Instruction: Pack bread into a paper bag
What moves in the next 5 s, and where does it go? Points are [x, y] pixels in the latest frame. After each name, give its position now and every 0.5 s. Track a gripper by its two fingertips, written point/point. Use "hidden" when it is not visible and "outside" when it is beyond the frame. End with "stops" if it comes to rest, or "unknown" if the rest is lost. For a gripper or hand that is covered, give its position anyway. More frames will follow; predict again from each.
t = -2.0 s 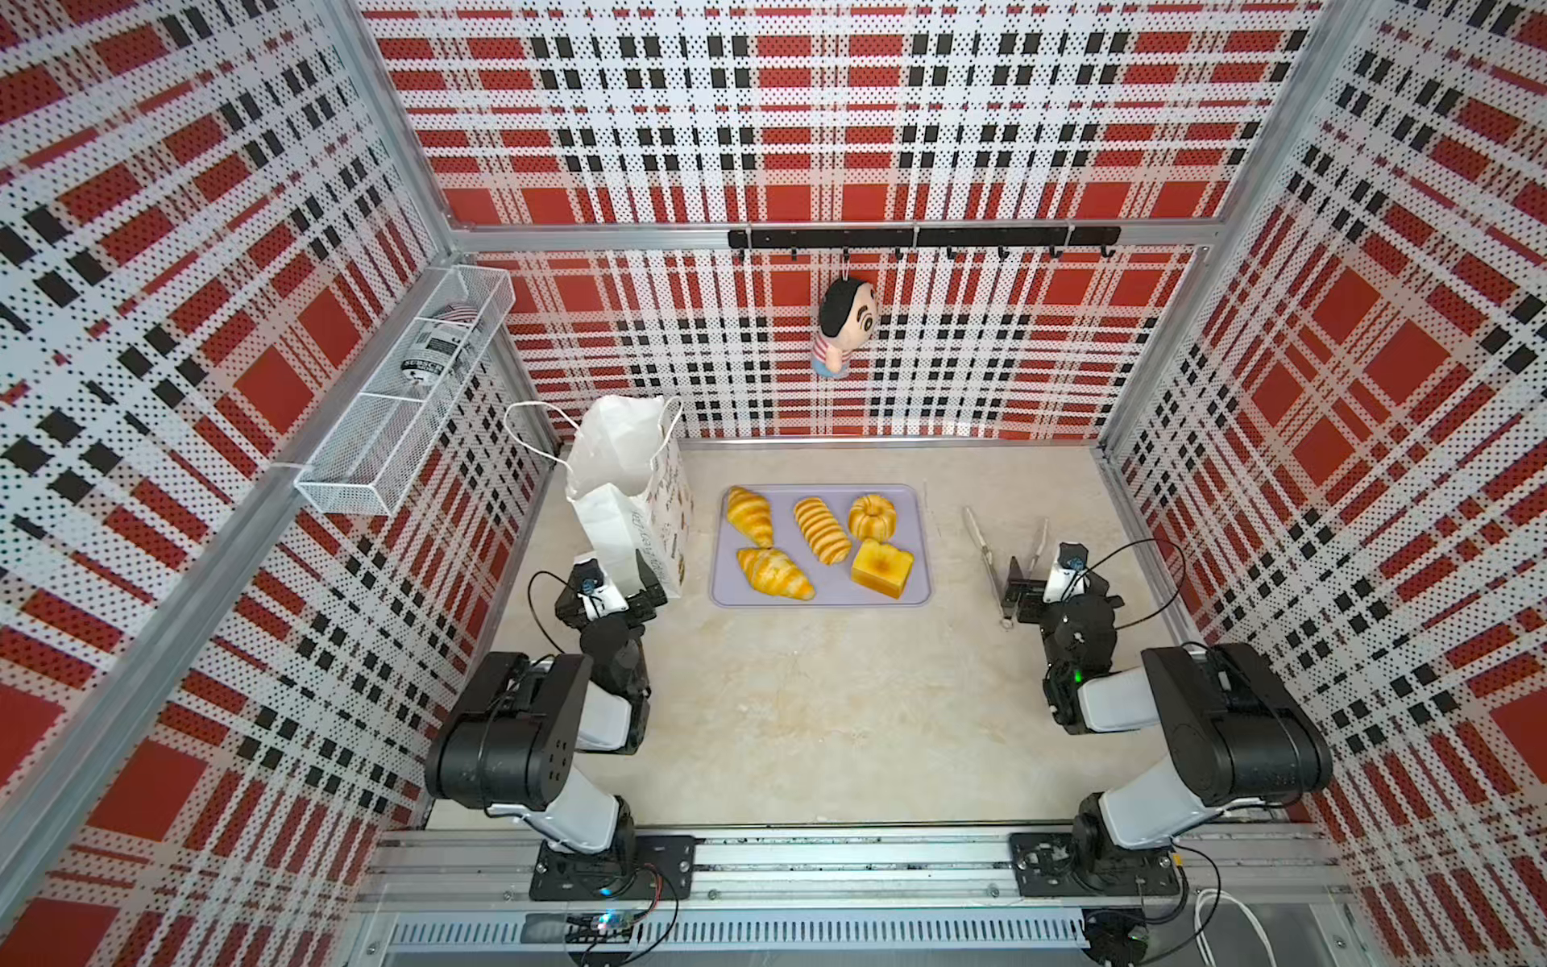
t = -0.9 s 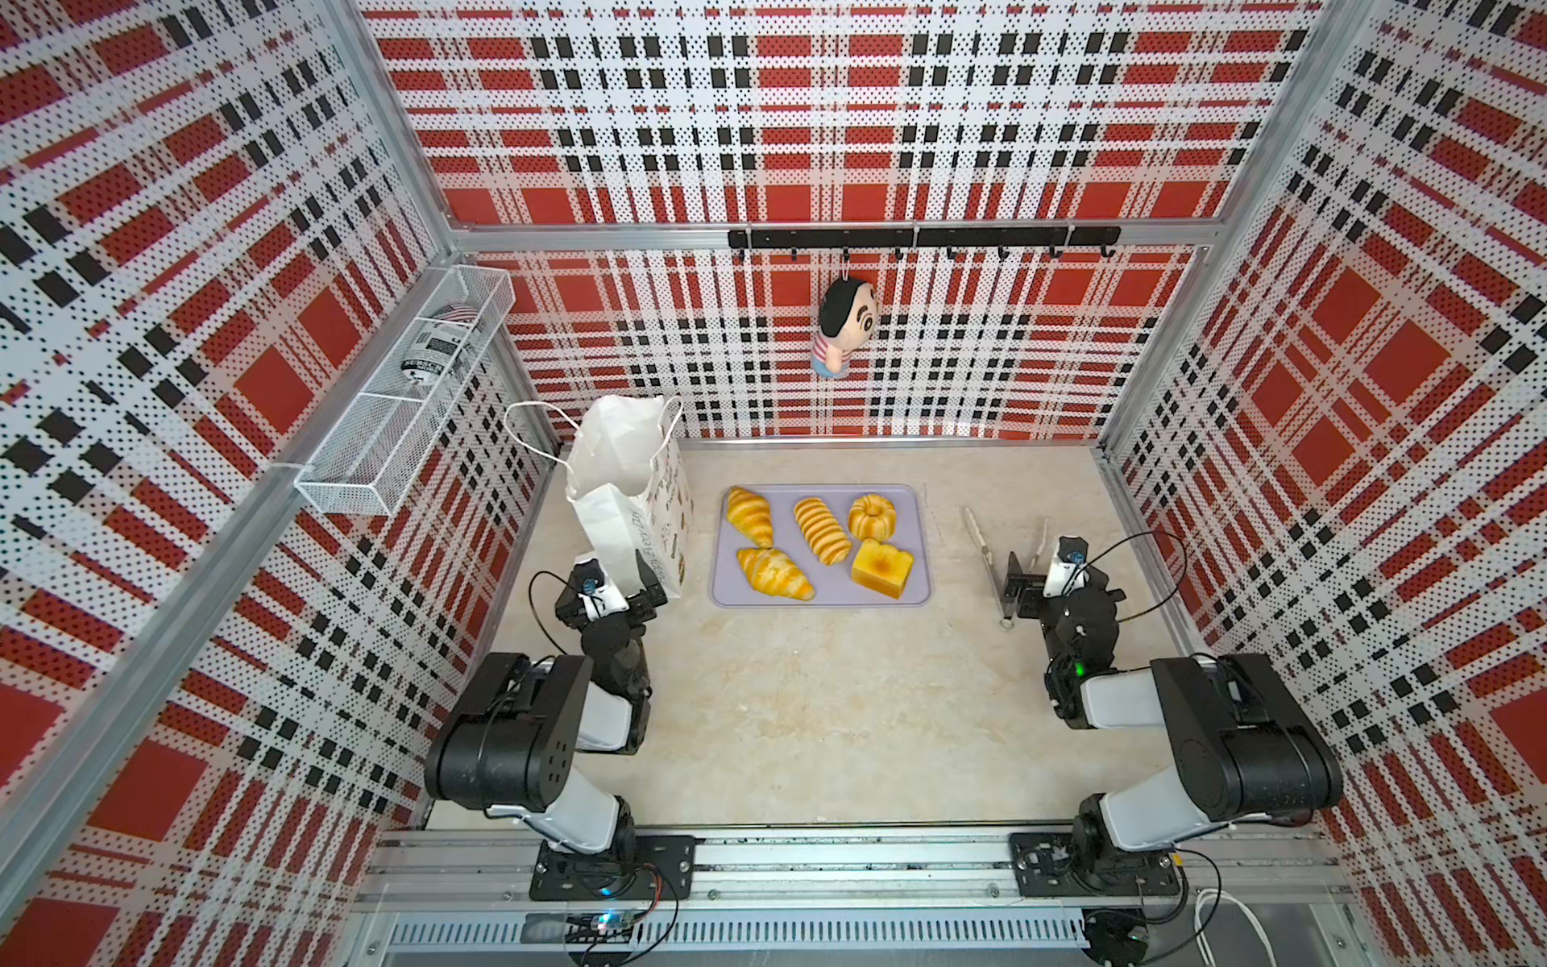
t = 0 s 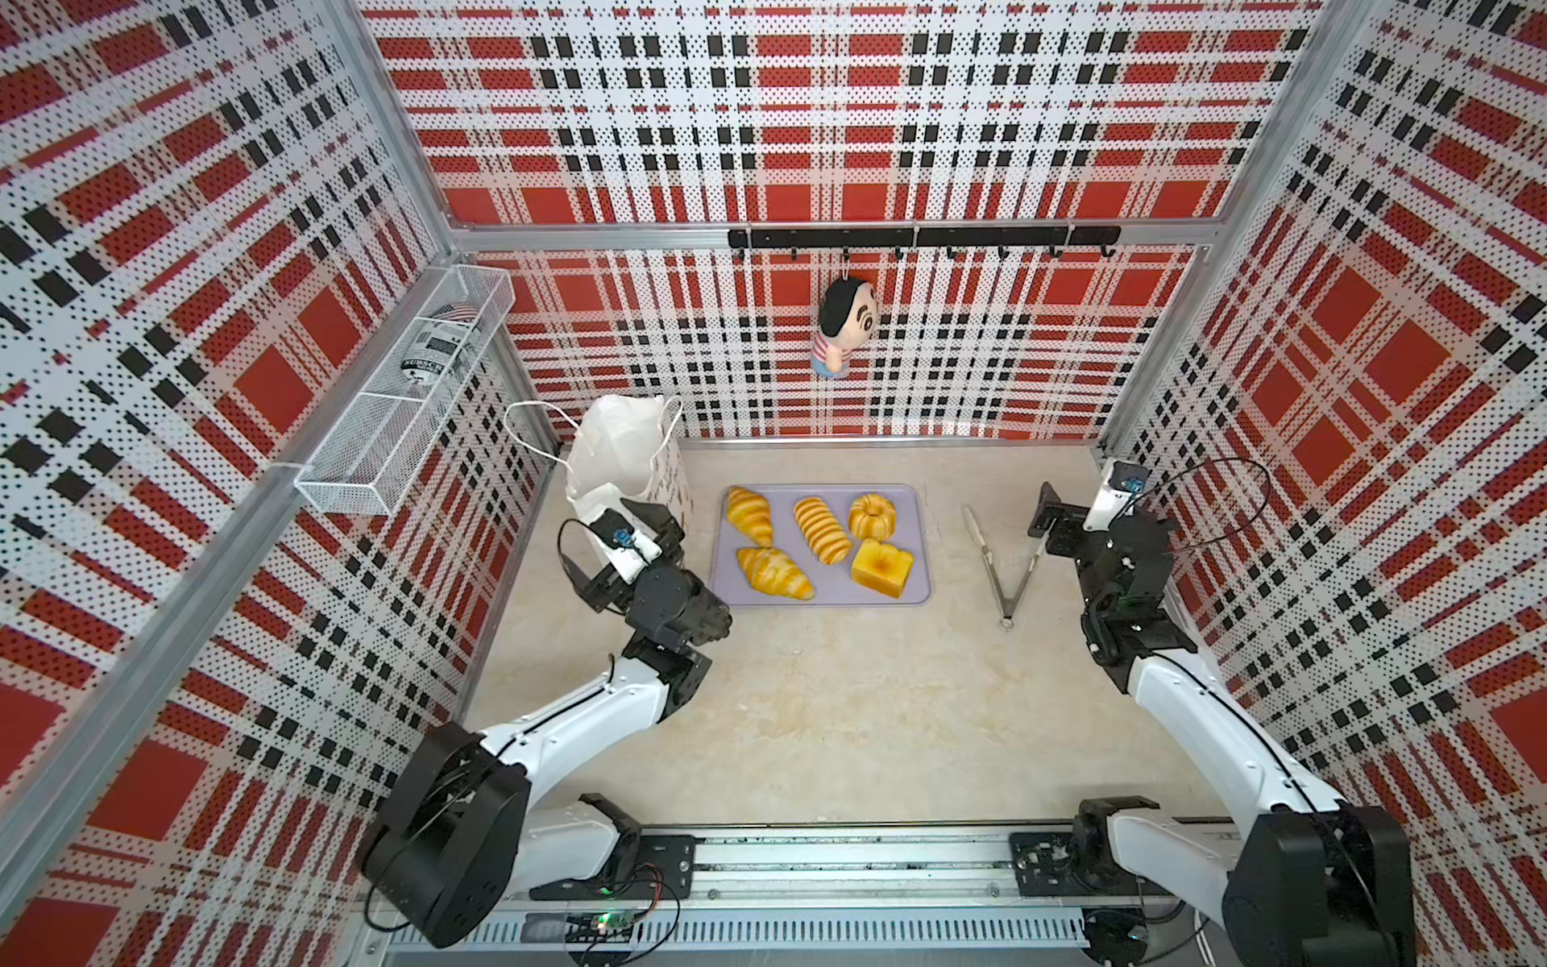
robot's left gripper: [565, 556]/[623, 503] [537, 494]/[606, 442] [556, 452]/[631, 421] [585, 485]/[653, 467] [601, 453]/[651, 444] [625, 459]/[653, 456] [640, 464]/[643, 463] [654, 473]/[658, 472] [627, 473]/[657, 472] [633, 483]/[643, 483] [644, 493]/[653, 493]
robot's right gripper: [1046, 487]/[1114, 499] [1034, 499]/[1100, 508] [1025, 508]/[1089, 516] [1012, 516]/[1074, 523] [1004, 523]/[1064, 530] [1003, 528]/[1062, 536] stops

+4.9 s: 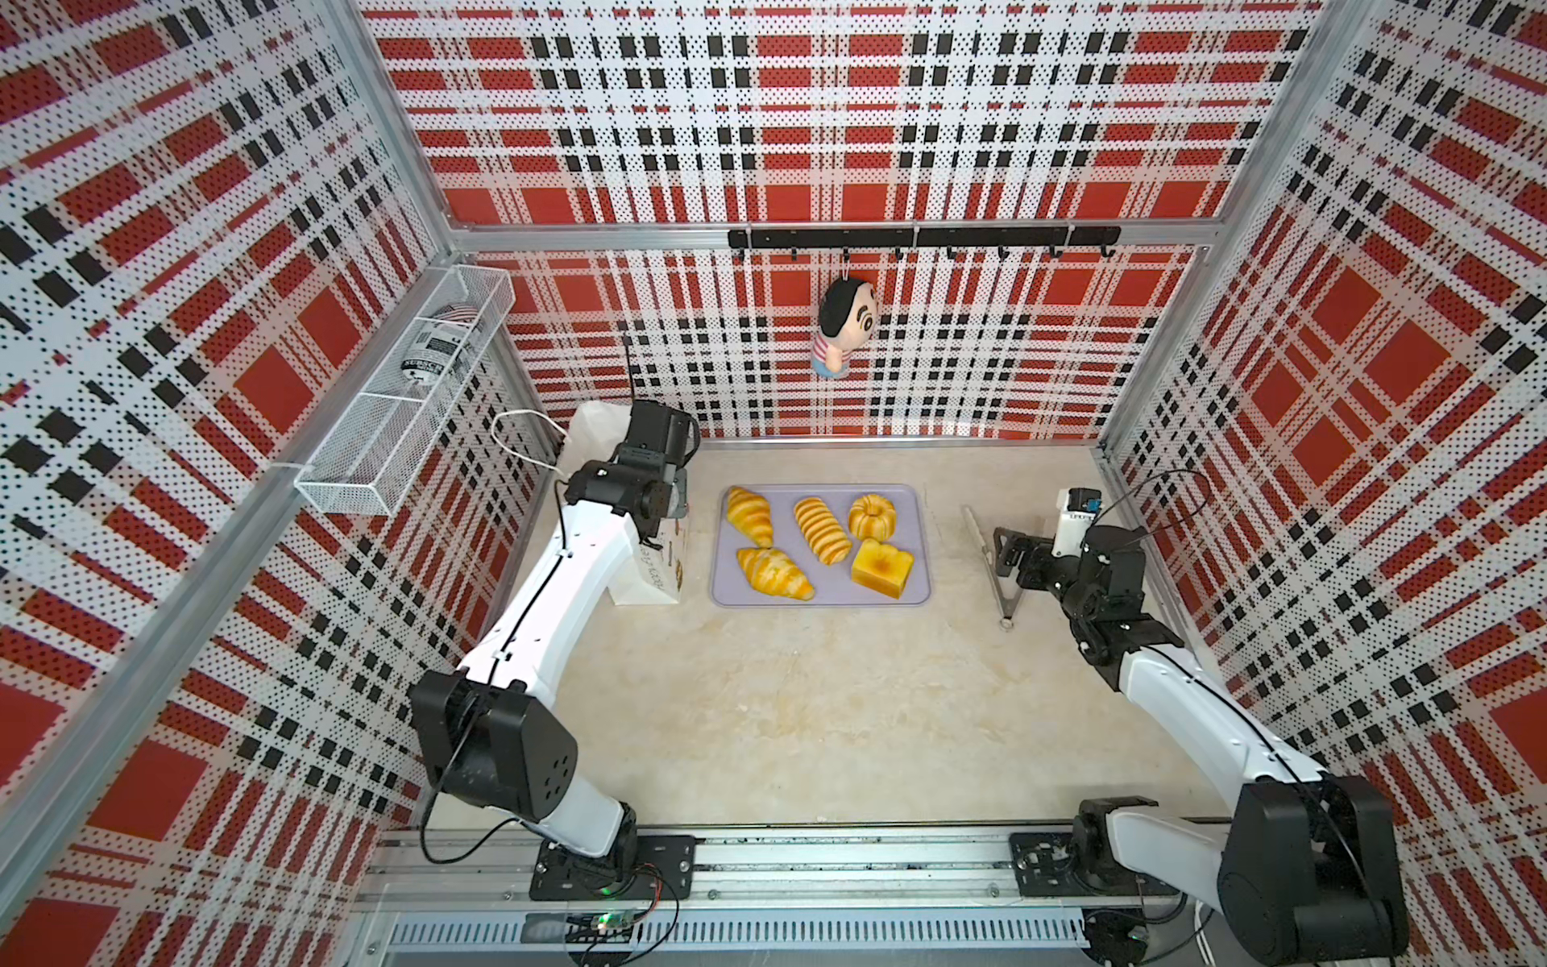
white paper bag: [621, 498] [624, 503] [629, 522] [643, 539] [655, 549] stops
robot's left gripper: [637, 489]/[646, 490] [653, 506]/[661, 507] [652, 514]/[657, 514] [670, 526]/[674, 526] [692, 534]/[696, 534] [682, 535]/[707, 538] [646, 493]/[694, 492] [517, 474]/[587, 435] [490, 452]/[563, 401] [489, 470]/[573, 425] [567, 499]/[650, 487]
robot's right gripper: [996, 533]/[1052, 540] [995, 535]/[1050, 542] [993, 538]/[1048, 545] [992, 538]/[1047, 544] [992, 538]/[1047, 544] [992, 538]/[1046, 544] [990, 539]/[1044, 544] [991, 514]/[1048, 525] [982, 562]/[1037, 576] stops

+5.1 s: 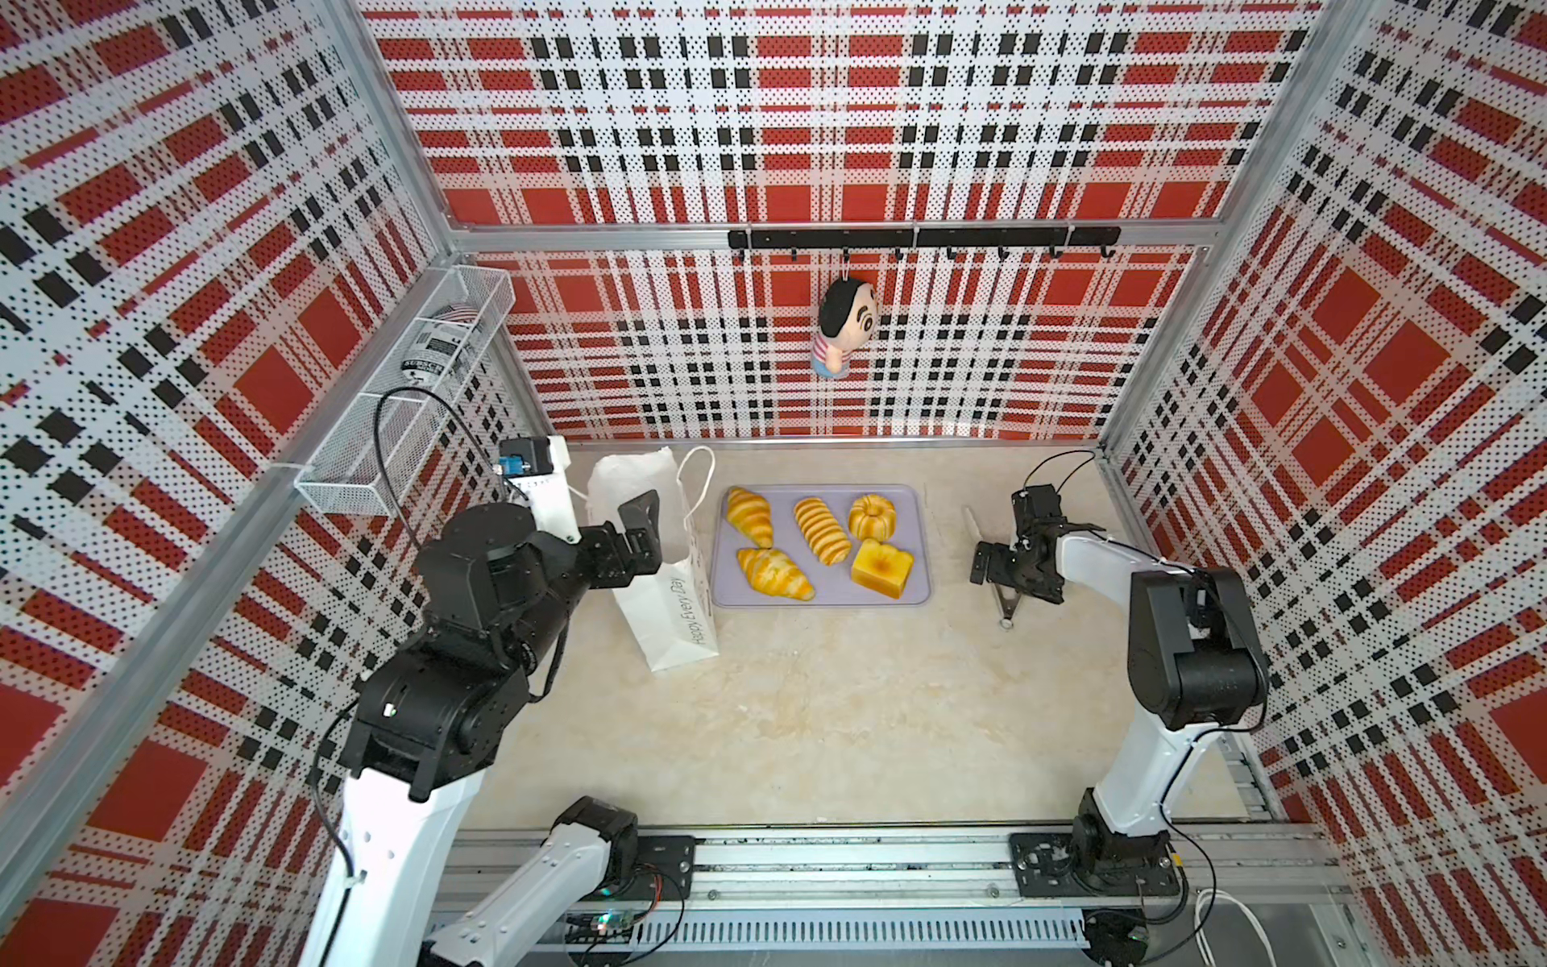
white-tipped metal tongs: [1006, 563] [1006, 563] [1006, 563] [1008, 563] [1011, 565] [1018, 562] [1026, 546] [985, 526] [930, 549] [917, 563] [920, 566]
robot's left gripper: [572, 503]/[656, 495] [601, 512]/[681, 520] [606, 514]/[686, 524] [601, 513]/[682, 522] [580, 512]/[664, 516] stops
robot's right gripper: [976, 574]/[1030, 587] [975, 572]/[1029, 585] [983, 576]/[1031, 589] [989, 580]/[1026, 589] [992, 582]/[1023, 589] [1002, 579]/[1035, 585] [1015, 570]/[1048, 574] [975, 531]/[1008, 530] [927, 566]/[959, 557] [922, 584]/[954, 571] [925, 590]/[959, 575]

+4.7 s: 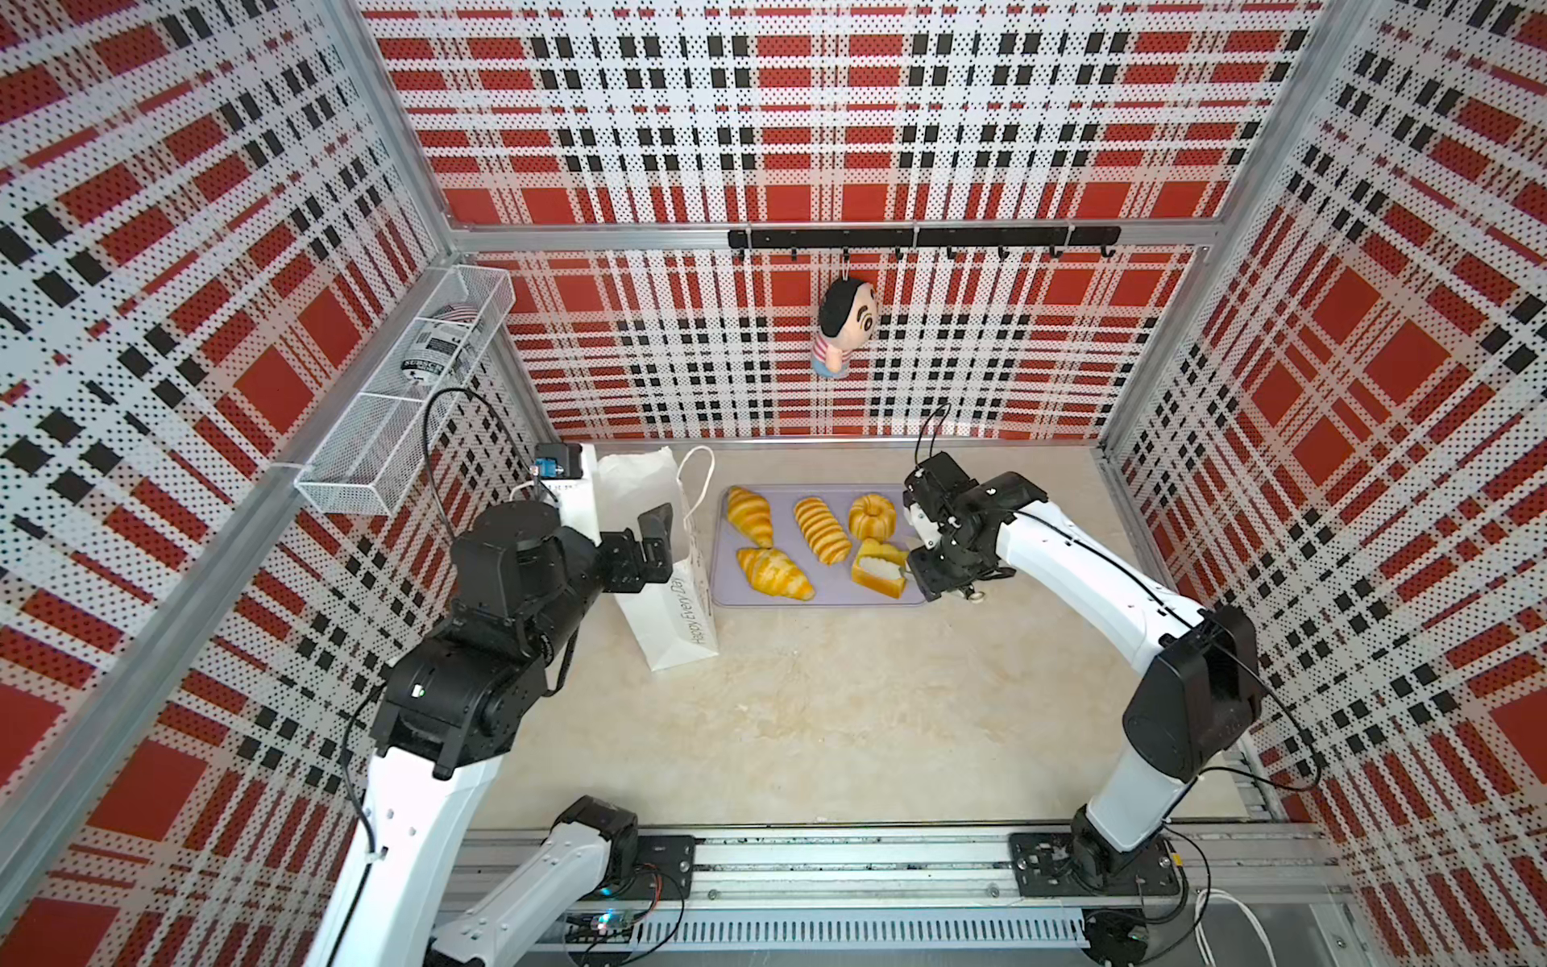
white-tipped metal tongs: [919, 563] [921, 567] [923, 571] [920, 571] [915, 574] [917, 571] [918, 555] [888, 505] [839, 487] [782, 490] [733, 505]
square toast bread: [882, 568] [885, 567] [887, 566] [885, 566] [883, 566] [883, 561] [880, 541] [840, 471] [778, 446] [709, 447] [656, 468]
robot's left gripper: [586, 510]/[668, 509] [586, 508]/[669, 507] [586, 502]/[669, 501] [585, 502]/[668, 501] [587, 502]/[669, 500] [587, 501]/[670, 501] [563, 490]/[650, 484] [507, 502]/[598, 477] [478, 544]/[561, 504] [445, 558]/[527, 512] [473, 579]/[542, 533]
robot's right gripper: [923, 588]/[955, 574] [930, 586]/[964, 572] [927, 590]/[960, 577] [925, 590]/[958, 577] [920, 598]/[954, 584] [927, 598]/[949, 589] [929, 578]/[948, 570] [894, 524]/[914, 513] [854, 496]/[873, 483] [793, 514]/[810, 496] [754, 529]/[769, 511]

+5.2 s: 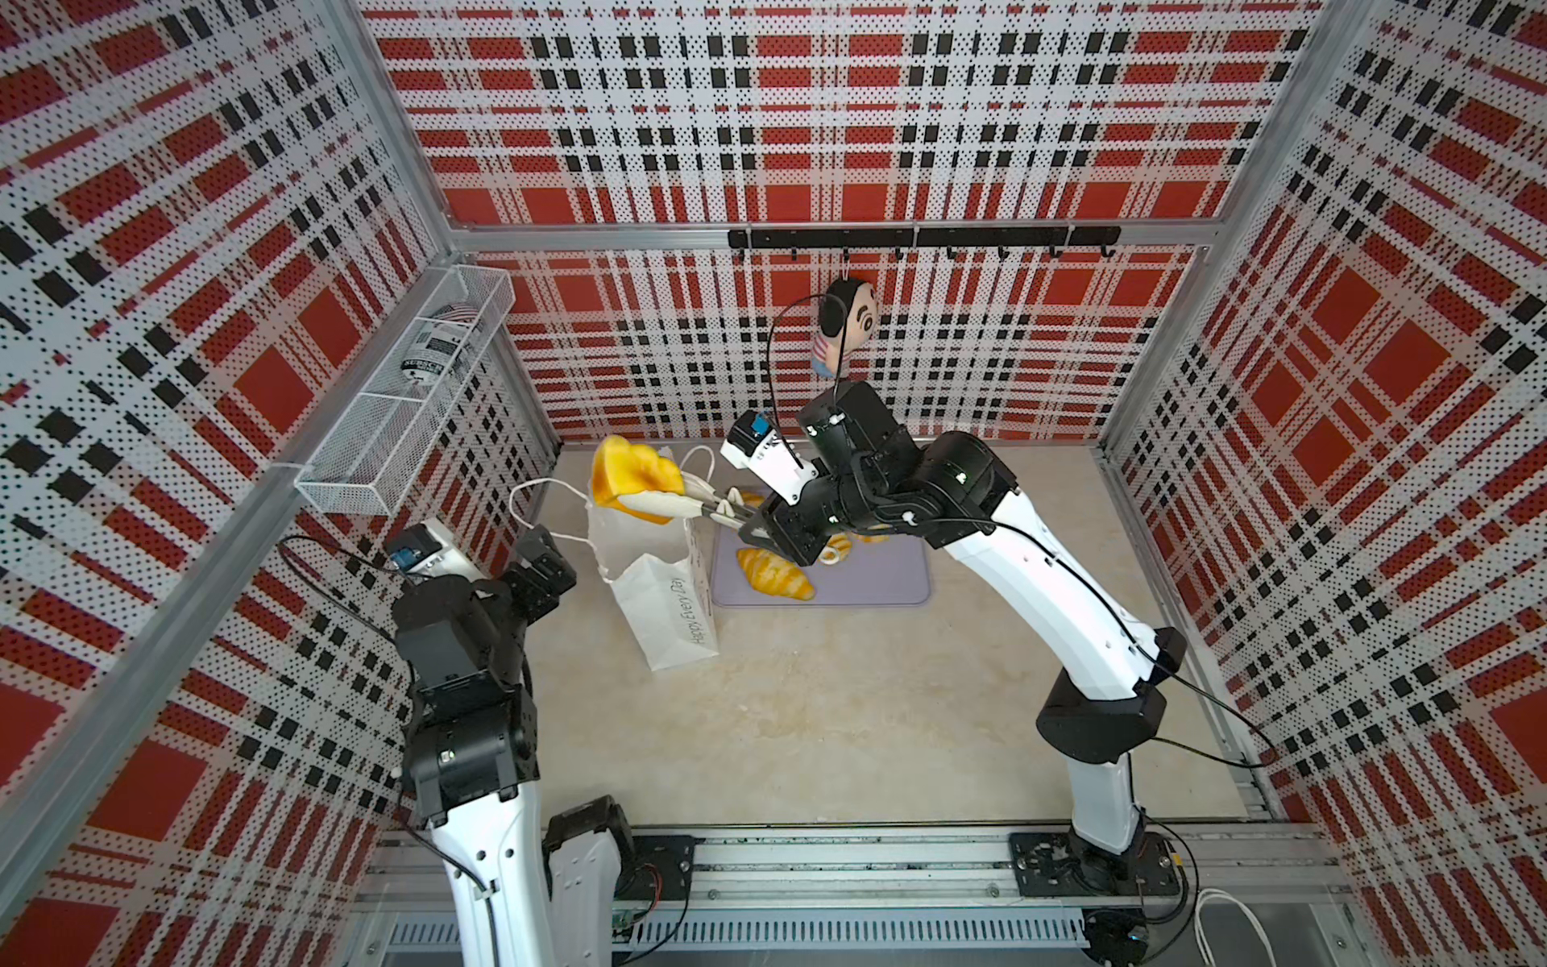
white-tipped metal tongs: [715, 515] [708, 532] [708, 530] [710, 532] [712, 535] [707, 529] [704, 529] [717, 480] [770, 465] [804, 470] [836, 476]
square toast bread: [638, 481] [633, 505] [638, 505] [643, 508] [645, 514] [645, 520] hidden hidden hidden hidden hidden
robot's left gripper: [478, 575]/[543, 530] [511, 568]/[567, 530] [520, 549]/[564, 514] [530, 545]/[559, 512] [538, 530]/[553, 502] [541, 533]/[552, 506] [543, 535]/[553, 507] [539, 532]/[549, 506] [546, 548]/[558, 513] [529, 540]/[554, 499] [561, 541]/[586, 500]
robot's right gripper: [744, 536]/[758, 518] [728, 552]/[742, 536] [729, 551]/[744, 535] [731, 553]/[745, 537] [731, 556]/[747, 538] [725, 562]/[753, 531] [721, 560]/[750, 527] [729, 517]/[762, 476] [781, 500]/[823, 457] [818, 505]/[861, 472] [843, 501]/[886, 475]

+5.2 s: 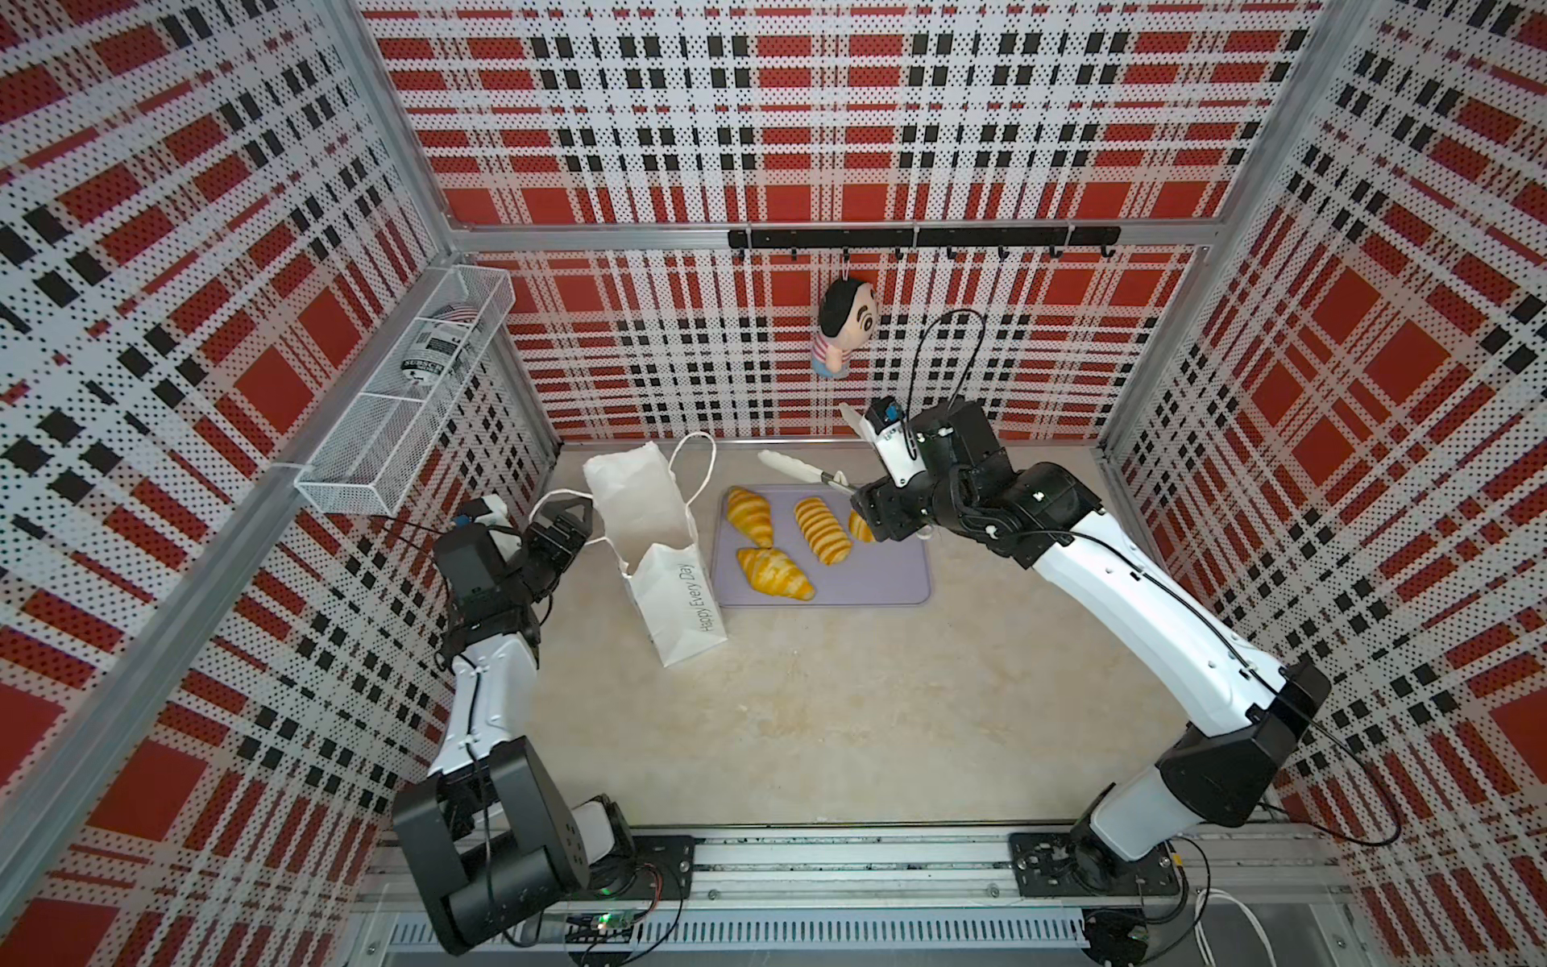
white-tipped metal tongs: [851, 474] [844, 517] [875, 520] [867, 524] [862, 523] [853, 522] [846, 526] [844, 531] [841, 539] [842, 545] [846, 551]
robot's right gripper: [856, 501]/[899, 477] [852, 539]/[891, 518] [875, 544]/[912, 527] [866, 548]/[902, 532] [859, 547]/[894, 532] [854, 545]/[885, 530] [849, 548]/[881, 532] [847, 557]/[878, 542] [846, 569]/[875, 553] stops

